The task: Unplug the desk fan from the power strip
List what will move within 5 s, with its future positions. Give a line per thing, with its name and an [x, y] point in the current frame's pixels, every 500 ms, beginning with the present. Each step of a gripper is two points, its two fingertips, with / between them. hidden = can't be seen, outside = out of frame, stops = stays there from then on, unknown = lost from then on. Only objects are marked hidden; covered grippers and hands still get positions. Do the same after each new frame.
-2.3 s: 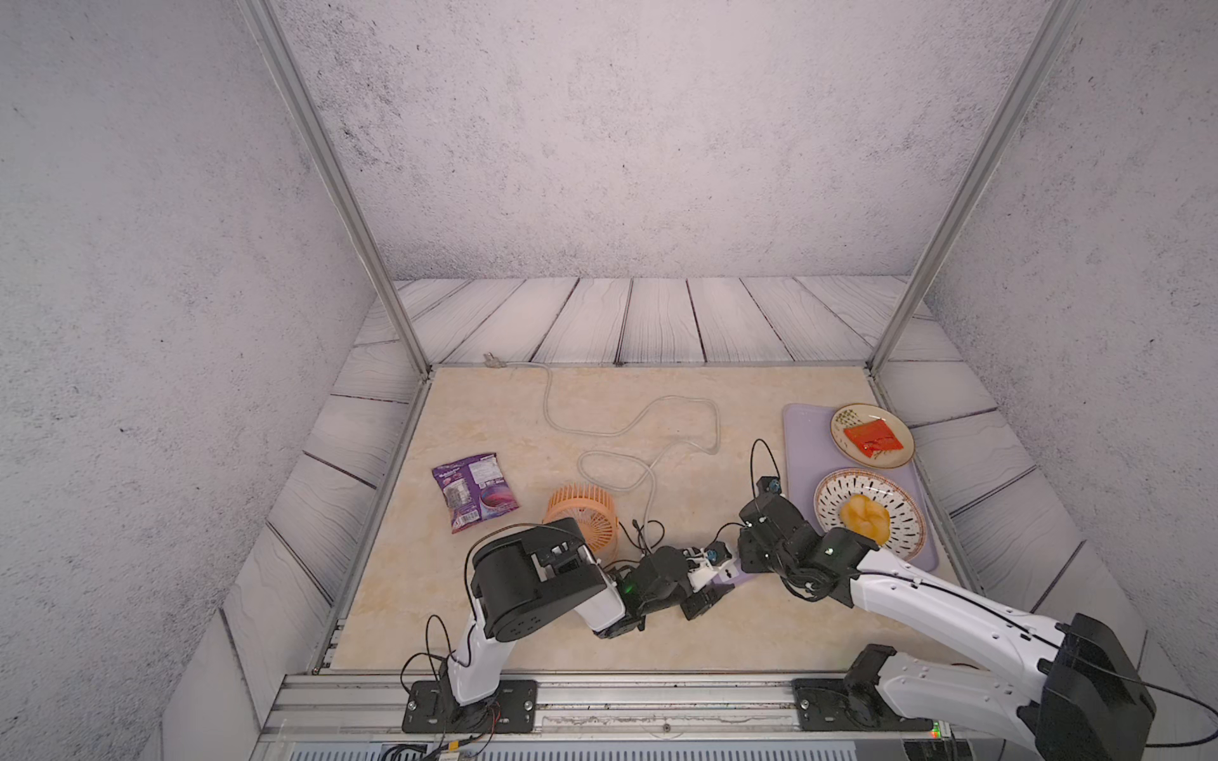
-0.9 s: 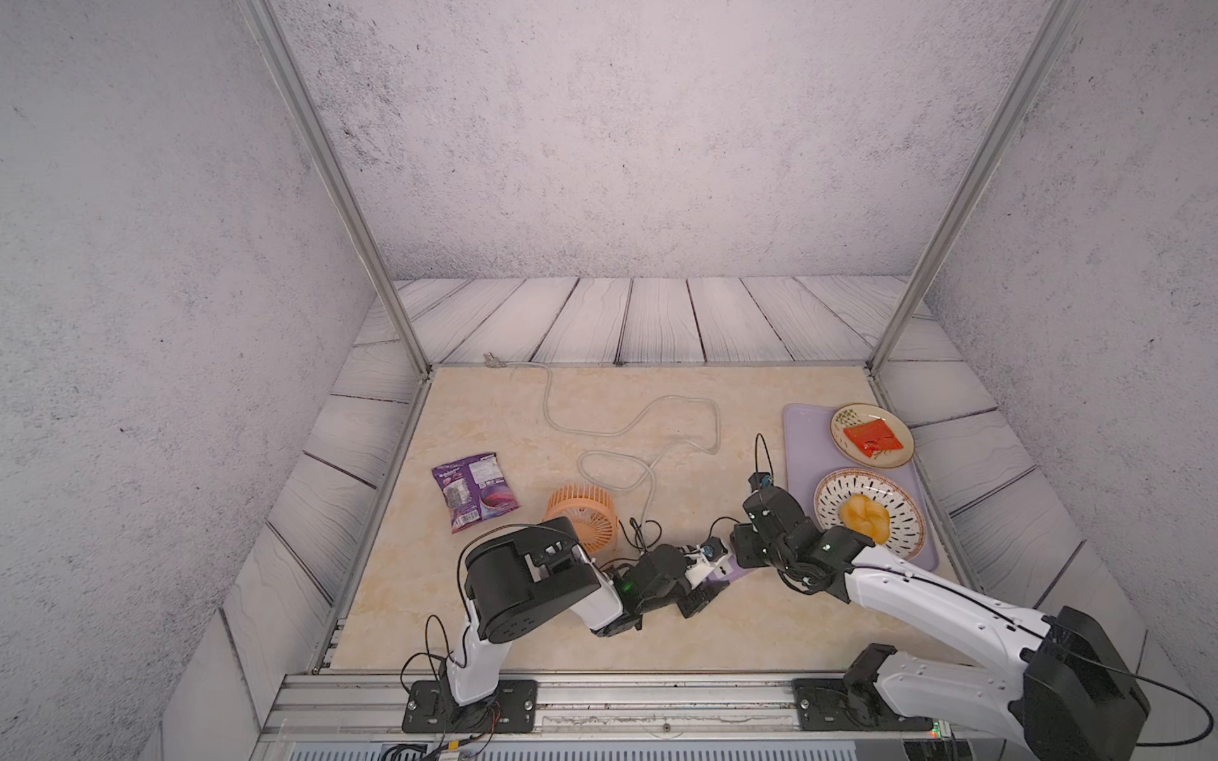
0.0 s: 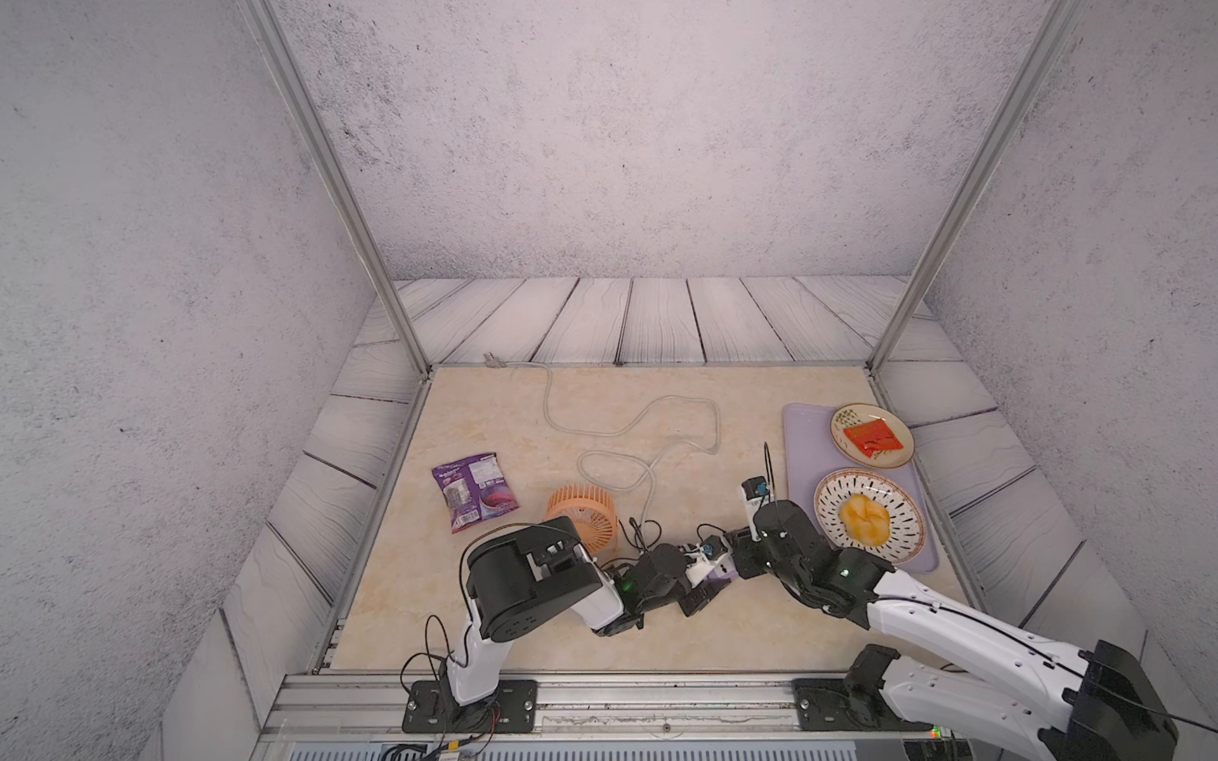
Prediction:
robot's right gripper: [721, 538]/[741, 532] [712, 520]/[728, 516] [739, 536]/[767, 534] [737, 554]/[768, 550] [730, 551]/[762, 546] [737, 546]/[768, 542] [735, 555]/[766, 549] [732, 556]/[763, 549] [727, 549]/[758, 543] [722, 548]/[753, 540] [714, 539]/[744, 532]

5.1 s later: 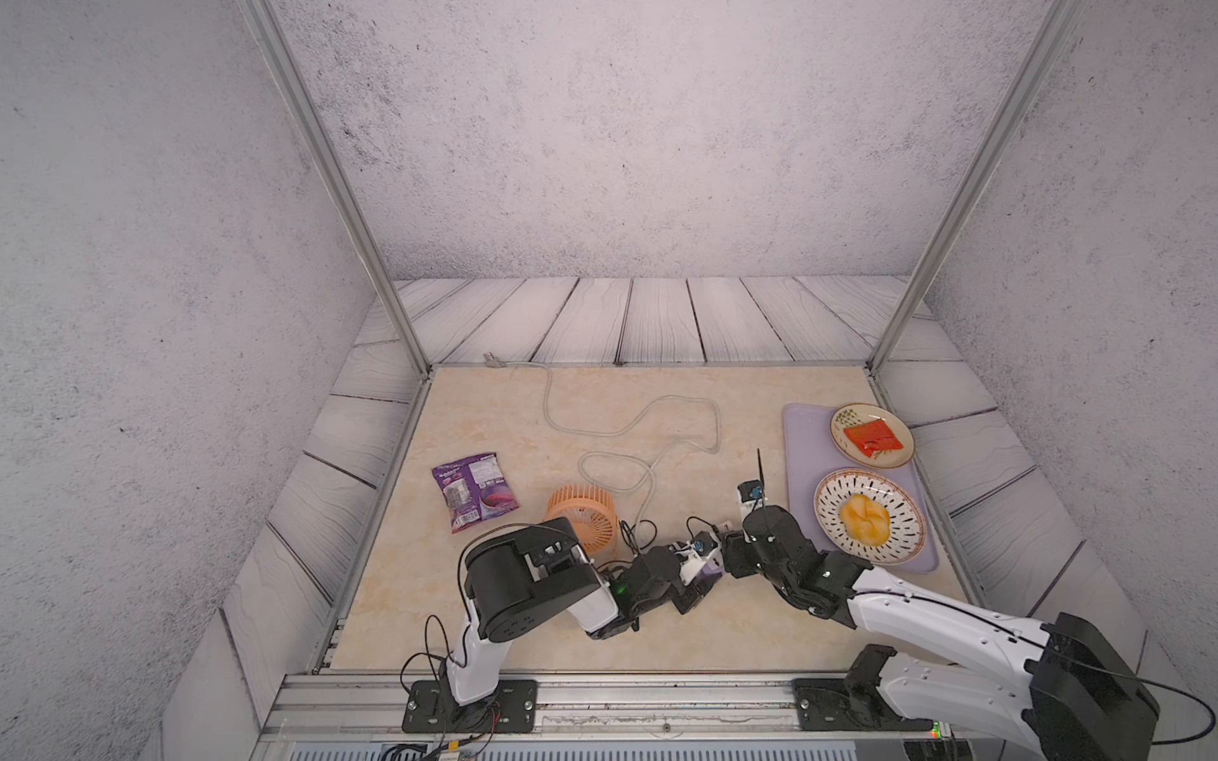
pink plug adapter: [729, 546] [735, 550] [738, 553] [738, 557] [737, 558] [738, 552] [738, 548] [736, 514] [729, 495] [721, 498] [714, 500]
robot's left gripper: [704, 555]/[720, 577] [710, 558]/[726, 582] [713, 563]/[728, 590] [714, 559]/[733, 591] [709, 562]/[727, 592] [711, 561]/[729, 591] [715, 560]/[732, 590] [708, 555]/[728, 586] [686, 549]/[710, 580] [654, 538]/[683, 565] [607, 511]/[648, 532]
robot's right gripper: [716, 538]/[745, 531] [729, 537]/[756, 533] [730, 537]/[762, 532] [725, 550]/[759, 541] [725, 549]/[759, 540] [728, 546]/[753, 538] [731, 536]/[754, 531] [727, 512]/[750, 509] [716, 486]/[737, 488] [706, 488]/[727, 492] [707, 477]/[736, 483]

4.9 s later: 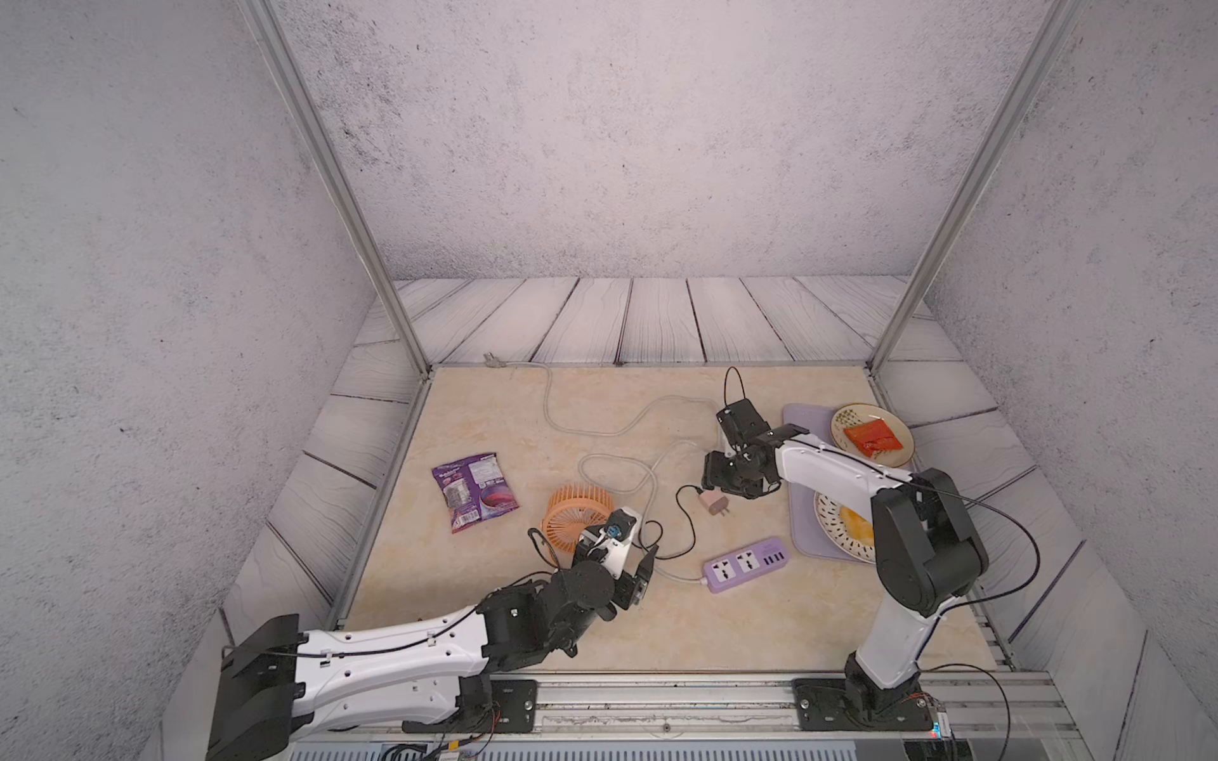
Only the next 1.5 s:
robot's left gripper: [619, 525]/[655, 548] [504, 447]/[563, 447] [449, 483]/[497, 479] [462, 469]/[507, 466]
robot's right gripper: [703, 481]/[730, 487] [752, 434]/[804, 442] [828, 464]/[884, 476] [811, 471]/[863, 480]

